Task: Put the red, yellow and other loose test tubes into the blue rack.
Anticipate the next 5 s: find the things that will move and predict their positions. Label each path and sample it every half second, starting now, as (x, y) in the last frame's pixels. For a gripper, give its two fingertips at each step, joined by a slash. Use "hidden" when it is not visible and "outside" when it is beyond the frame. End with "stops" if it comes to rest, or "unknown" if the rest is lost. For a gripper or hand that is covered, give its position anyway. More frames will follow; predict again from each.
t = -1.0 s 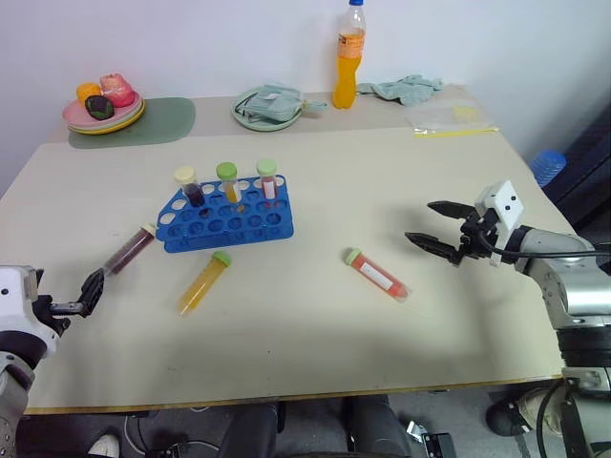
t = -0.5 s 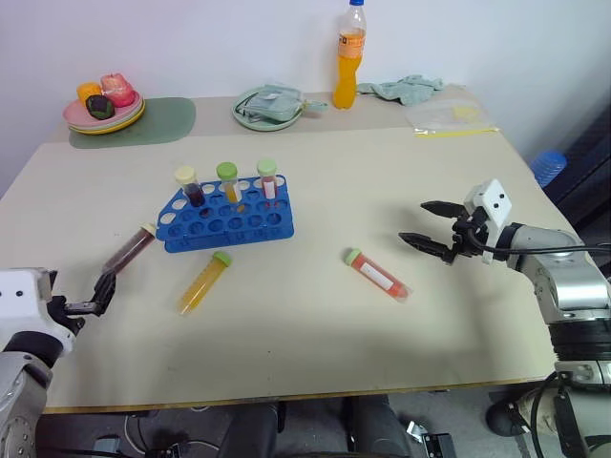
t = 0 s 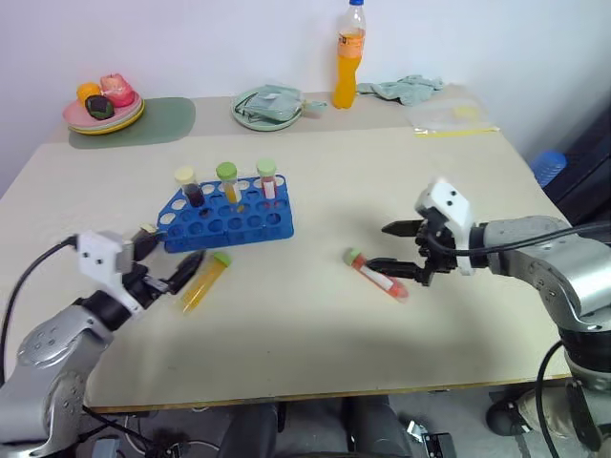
red test tube with light green cap: (377, 275) (377, 275) (362, 269) (272, 185) (261, 192) (260, 198) (261, 209) (256, 210) (260, 209) (265, 208) (273, 207)
yellow test tube with green cap: (203, 283) (203, 283) (203, 283) (203, 283) (198, 285) (198, 285) (195, 285) (191, 287) (195, 272) (200, 257) (190, 208)
dark purple test tube with cream cap: (129, 251) (124, 254) (127, 252) (125, 253) (121, 254) (121, 254) (117, 256) (113, 259) (117, 256) (121, 254) (130, 249)
left gripper: (166, 232)/(205, 250) (266, 282)/(291, 326) (267, 291)/(294, 334) (182, 235)/(222, 252) (171, 232)/(214, 246) (161, 245)/(204, 258) (116, 238)/(159, 247) (122, 243)/(138, 250) (156, 241)/(169, 250) (190, 238)/(199, 250) (190, 195)/(205, 207)
right gripper: (364, 263)/(381, 229) (350, 277)/(374, 255) (342, 264)/(355, 253) (257, 177)/(275, 165) (246, 182)/(264, 174) (246, 190)/(264, 180) (244, 162)/(276, 136) (285, 233)/(305, 199) (295, 258)/(310, 222) (305, 283)/(315, 244) (307, 275)/(321, 239)

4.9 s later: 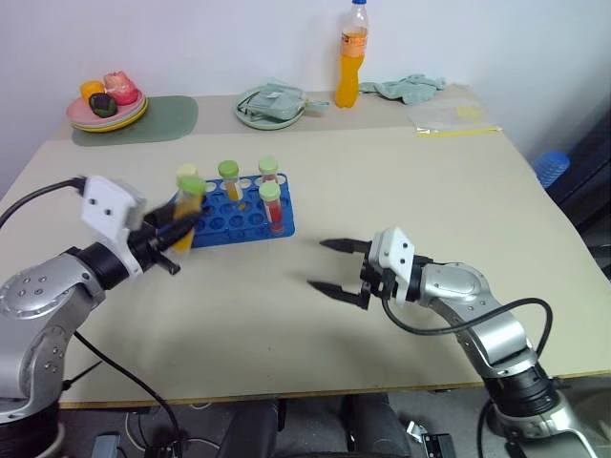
yellow test tube with green cap: (186, 214) (205, 187) (219, 198) (232, 209) (228, 212) (228, 212) (224, 213) (228, 212) (233, 211) stops
dark purple test tube with cream cap: (130, 249) (130, 249) (130, 249) (130, 249) (125, 250) (125, 250) (123, 253) (80, 186) (150, 189) (188, 196) (190, 212)
left gripper: (190, 198)/(202, 214) (192, 179)/(215, 178) (200, 184)/(233, 185) (208, 188)/(251, 191) (101, 164)/(157, 164) (103, 235)/(130, 234) (130, 235)/(145, 243) (70, 169)/(90, 165) (131, 167)/(156, 164) (171, 178)/(194, 177) (167, 184)/(206, 184)
right gripper: (307, 281)/(319, 242) (305, 248)/(329, 225) (306, 248)/(331, 225) (307, 248)/(332, 225) (307, 250)/(330, 223) (294, 277)/(305, 237) (286, 276)/(299, 236) (287, 275)/(302, 236) (287, 279)/(302, 240) (290, 279)/(305, 241) (292, 276)/(308, 239)

